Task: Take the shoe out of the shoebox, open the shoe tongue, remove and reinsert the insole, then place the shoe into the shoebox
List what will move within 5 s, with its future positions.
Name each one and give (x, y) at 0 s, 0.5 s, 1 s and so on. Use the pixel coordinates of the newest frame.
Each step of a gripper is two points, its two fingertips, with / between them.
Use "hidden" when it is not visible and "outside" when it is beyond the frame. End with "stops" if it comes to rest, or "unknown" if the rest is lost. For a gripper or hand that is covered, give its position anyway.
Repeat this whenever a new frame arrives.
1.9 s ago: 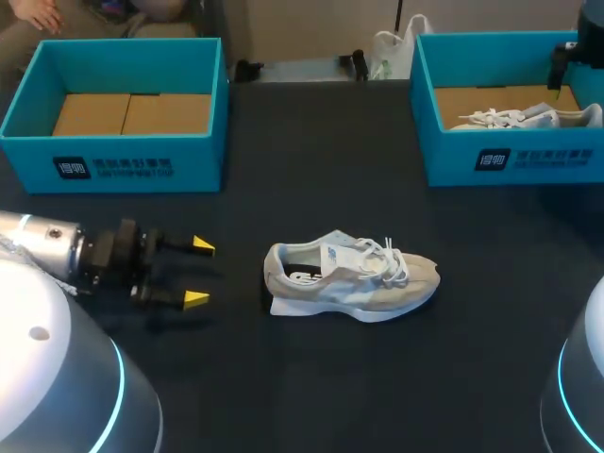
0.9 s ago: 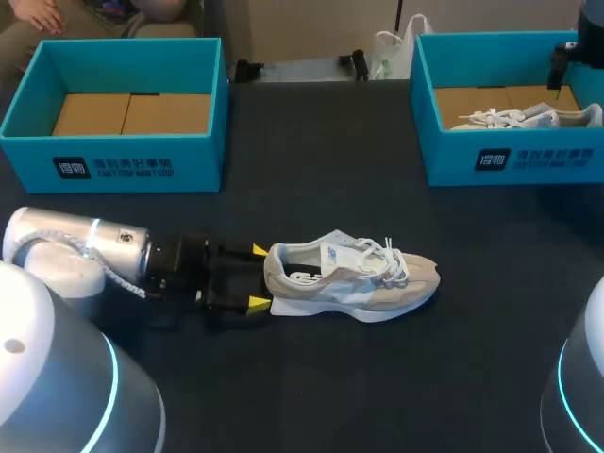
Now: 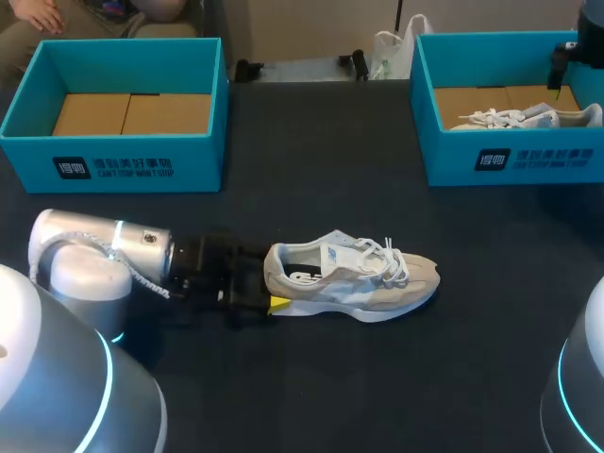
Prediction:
robot's right gripper: (557, 99)/outside (557, 99)/outside (557, 99)/outside (557, 99)/outside (544, 99)/(595, 101) (499, 115)/(551, 117) (457, 150)/(511, 151) (417, 192)/(471, 193) (407, 197)/(462, 195) (391, 201)/(446, 198) (339, 228)/(395, 226)

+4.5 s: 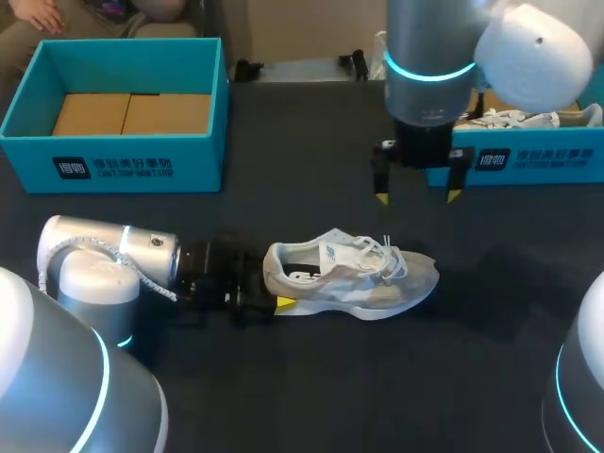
robot's right gripper: (391, 201)/(446, 198) (339, 228)/(395, 226) (317, 248)/(370, 244) (316, 258)/(366, 251) (322, 273)/(370, 263) (342, 272)/(372, 263) (342, 258)/(356, 254) (372, 252)/(373, 252) (420, 250)/(421, 250) (423, 266)/(437, 264) (413, 263)/(462, 257)

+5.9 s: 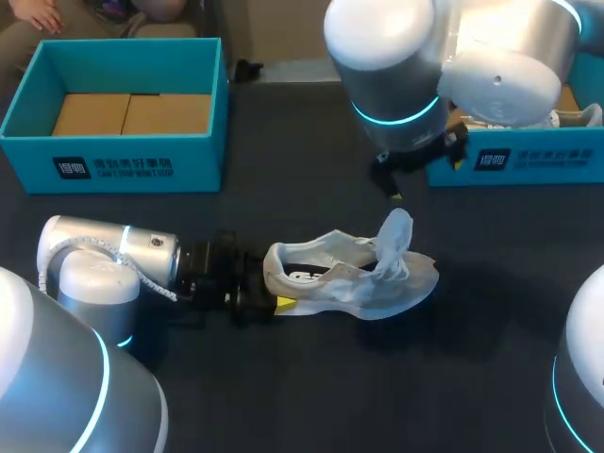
robot's right gripper: (402, 195)/(451, 169) (368, 182)/(402, 138) (357, 204)/(366, 160) (353, 220)/(353, 216) (344, 248)/(344, 248) (339, 250)/(339, 250) (333, 258)/(333, 258) (338, 272)/(338, 272) (334, 273)/(334, 273) (334, 277)/(333, 265) (328, 283)/(328, 268)

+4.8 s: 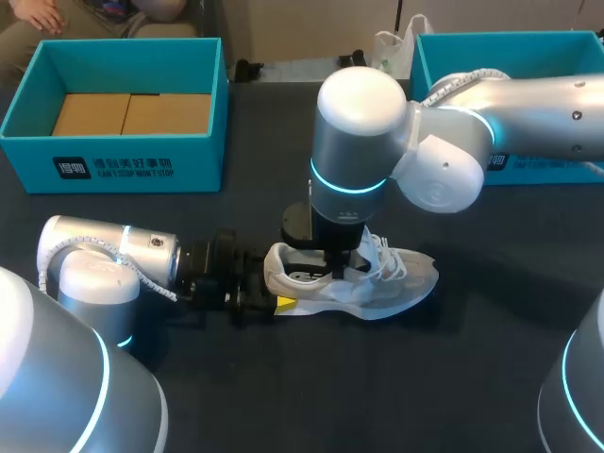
black insole with white logo: (351, 280) (352, 280) (354, 277) (356, 270) (347, 264) (337, 261) (327, 257) stops
robot's right gripper: (330, 280)/(330, 263) (328, 284)/(328, 280) (336, 282)/(336, 281) (344, 263)/(344, 263) (333, 251)/(333, 250) (307, 242)/(306, 242) (309, 253)/(299, 237) (317, 255)/(298, 228) (311, 258)/(302, 239) (310, 260)/(301, 249) (302, 262)/(296, 257)

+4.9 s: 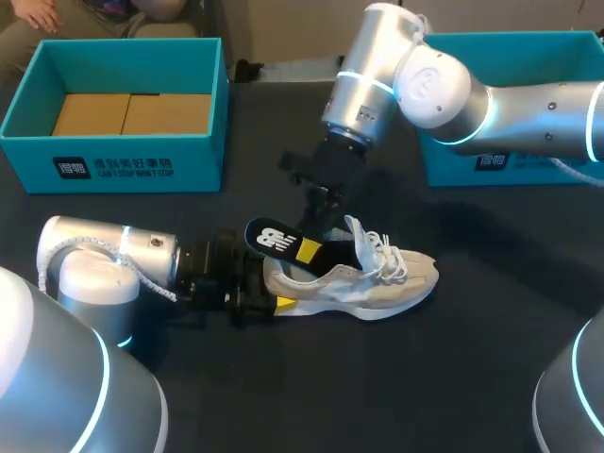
black insole with white logo: (323, 256) (323, 256) (322, 256) (305, 239) (287, 202) (282, 190) (279, 185) (280, 171) (287, 131) (290, 100) (304, 108)
robot's right gripper: (303, 263)/(296, 258) (300, 255)/(296, 253) (292, 258)/(290, 257) (279, 241)/(278, 241) (258, 191)/(258, 190) (244, 160)/(244, 160) (248, 162)/(248, 162) (251, 152)/(250, 152) (272, 87)/(272, 87) (264, 58)/(264, 58) (279, 64)/(279, 65)

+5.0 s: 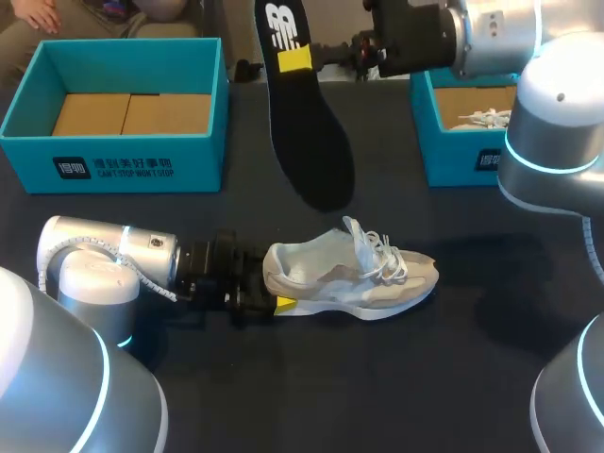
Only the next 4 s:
black insole with white logo: (304, 108) (323, 93) (356, 105) (379, 130) (385, 160) (391, 172) (396, 183) stops
robot's left gripper: (295, 267)/(296, 302) (295, 267)/(296, 302) (294, 267)/(296, 302) (294, 267)/(296, 302) (294, 267)/(296, 302) (294, 267)/(296, 302) (294, 267)/(296, 302) (281, 266)/(283, 303) (272, 261)/(276, 298)
robot's right gripper: (279, 64)/(279, 65) (302, 48)/(302, 48) (347, 49)/(347, 50) (363, 83)/(362, 83) (373, 117)/(372, 118) (382, 134)/(382, 134) stops

